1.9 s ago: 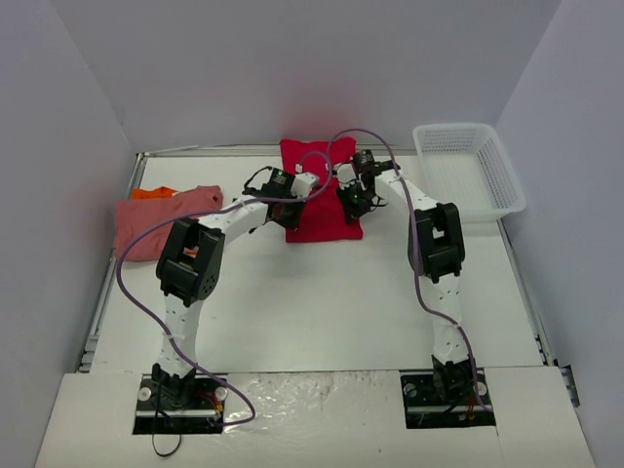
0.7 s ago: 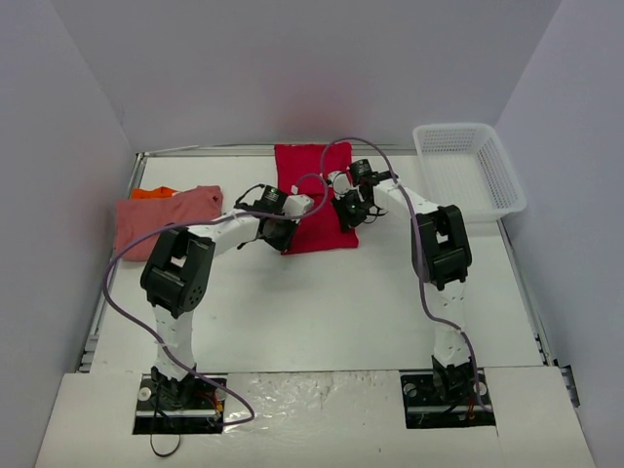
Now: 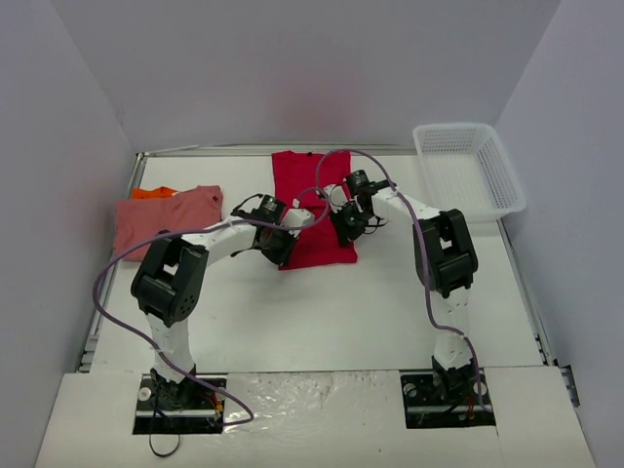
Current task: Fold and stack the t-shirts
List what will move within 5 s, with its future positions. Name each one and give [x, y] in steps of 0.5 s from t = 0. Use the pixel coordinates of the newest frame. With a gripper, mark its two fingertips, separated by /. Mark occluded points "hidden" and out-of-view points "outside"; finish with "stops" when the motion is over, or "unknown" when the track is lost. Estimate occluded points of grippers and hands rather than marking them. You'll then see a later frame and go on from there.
red t-shirt: [314, 211] [312, 218] [312, 230] [313, 233] [314, 235] [314, 236] [314, 236] [314, 236] [313, 237] stops
left gripper: [279, 263]/[283, 264] [281, 275]/[285, 276] [276, 284]/[280, 285] [271, 271]/[276, 272] [266, 258]/[272, 259] [261, 294]/[273, 289] [262, 307]/[276, 299] [268, 311]/[277, 298] [269, 309]/[275, 297] [267, 304]/[272, 297] [265, 300]/[270, 297]
right gripper: [342, 245]/[346, 245] [338, 256]/[342, 256] [337, 269]/[341, 269] [343, 261]/[347, 261] [349, 254]/[353, 254] [368, 213]/[374, 231] [384, 202]/[389, 228] [394, 203]/[398, 230] [389, 211]/[393, 237] [378, 222]/[384, 247] [368, 235]/[375, 259]

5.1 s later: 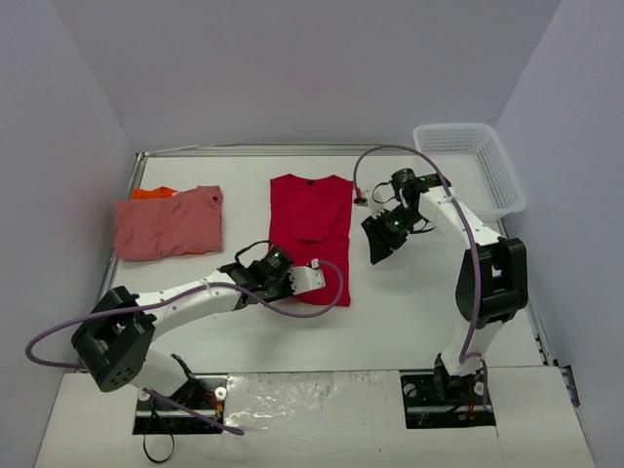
right gripper: [367, 240]/[373, 264] [355, 269]/[362, 291] [345, 275]/[355, 293] [347, 264]/[364, 267] [344, 281]/[369, 295] [330, 295]/[359, 307] [320, 312]/[353, 318] [315, 314]/[349, 318] [314, 307]/[347, 311] [321, 301]/[348, 303] [333, 297]/[349, 298]

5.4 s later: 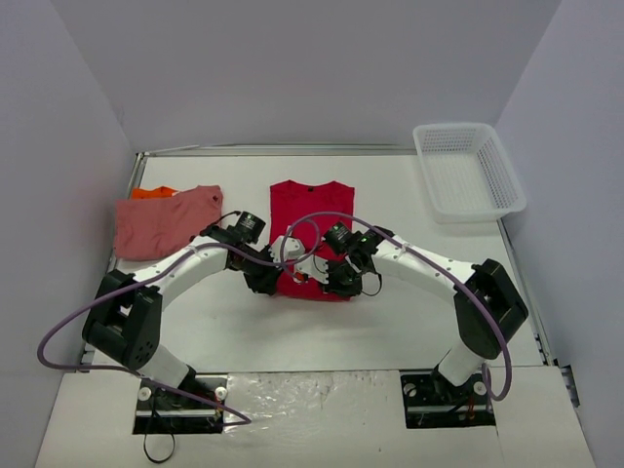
left gripper: [269, 292]/[273, 292] [270, 294]/[274, 293] [270, 297]/[273, 296] [270, 296]/[274, 295] [270, 284]/[274, 283] [269, 267]/[273, 266] [270, 253]/[274, 253] [271, 240]/[275, 239] [270, 231]/[274, 230] [268, 225]/[272, 224] [266, 219]/[270, 218]
right gripper: [343, 294]/[349, 294] [345, 292]/[350, 292] [345, 289]/[349, 288] [346, 290]/[350, 289] [346, 278]/[350, 277] [345, 257]/[349, 256] [346, 244]/[349, 243] [346, 231]/[350, 230] [345, 220]/[349, 220] [342, 213]/[346, 213] [338, 206]/[342, 206]

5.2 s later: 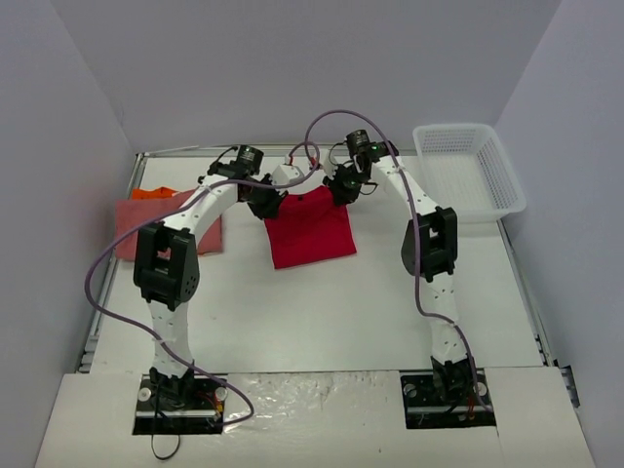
red t-shirt: [309, 228] [307, 223] [306, 219] [307, 221] [309, 229] [312, 253] [312, 272] [311, 270] [309, 261] [306, 252] [305, 244]
left gripper: [265, 217]/[269, 216] [264, 215]/[268, 214] [264, 216]/[268, 215] [268, 221]/[272, 220] [273, 232]/[276, 231] [273, 249]/[277, 249] [270, 261]/[274, 261] [266, 256]/[270, 256] [263, 248]/[267, 248] [260, 239]/[264, 239] [258, 230]/[262, 230]
right gripper: [337, 204]/[341, 204] [333, 200]/[336, 200] [328, 197]/[332, 197] [328, 200]/[331, 200] [333, 210]/[337, 210] [338, 232]/[342, 232] [339, 247]/[343, 247] [339, 244]/[343, 244] [339, 237]/[343, 237] [339, 230]/[343, 230] [339, 221]/[343, 221]

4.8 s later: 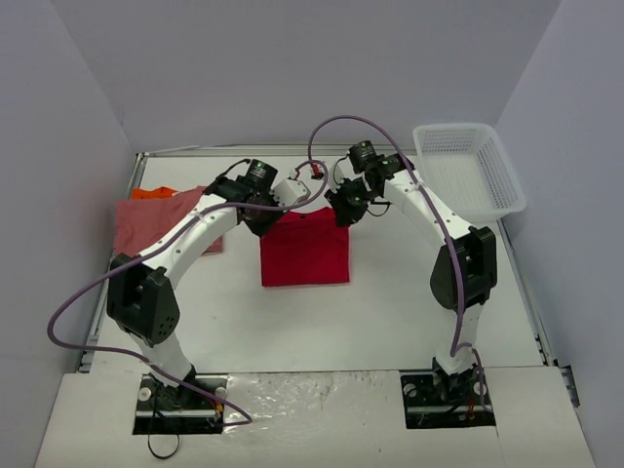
red t-shirt: [305, 248] [304, 240] [303, 234] stops
left gripper: [258, 235]/[262, 235] [258, 224]/[262, 224] [260, 216]/[263, 216] [263, 216]/[267, 216] [264, 216]/[269, 216] [265, 216]/[270, 216] [265, 215]/[273, 216] [265, 214]/[275, 215] [259, 206]/[269, 207] [211, 197]/[222, 200] [185, 233]/[198, 237]
right gripper: [339, 226]/[343, 226] [339, 215]/[343, 215] [338, 207]/[342, 207] [337, 210]/[341, 210] [335, 211]/[340, 210] [333, 212]/[339, 211] [332, 208]/[340, 208] [331, 204]/[341, 205] [332, 198]/[343, 200] [342, 177]/[355, 182] [312, 223]/[325, 222]

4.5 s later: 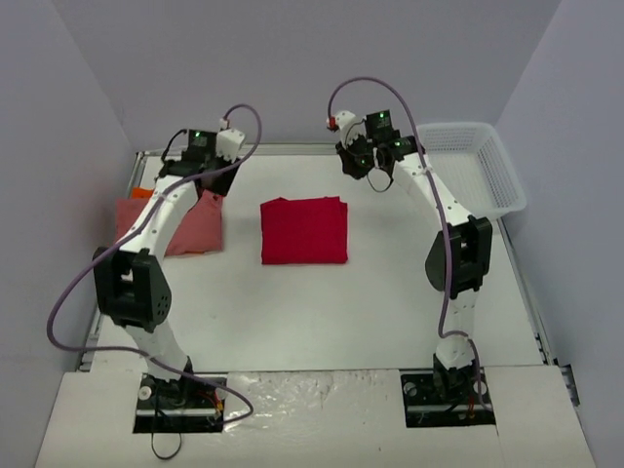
red t-shirt: [304, 231] [304, 231] [308, 232] [312, 233] [316, 233] [321, 233] stops
left gripper: [214, 193]/[224, 196] [186, 233]/[198, 236] [183, 234]/[195, 238] [180, 235]/[192, 239] [178, 226]/[190, 230] [174, 209]/[187, 212] [171, 217]/[184, 218] [168, 223]/[180, 224] [167, 223]/[179, 224] [167, 223]/[179, 224] [169, 229]/[181, 229]
right gripper: [345, 173]/[358, 178] [312, 222]/[325, 221] [315, 228]/[326, 227] [318, 234]/[327, 232] [314, 230]/[324, 230] [304, 217]/[317, 220] [276, 258]/[299, 247] [266, 287]/[293, 259] [268, 288]/[289, 256] [268, 288]/[286, 255] [274, 282]/[284, 262]

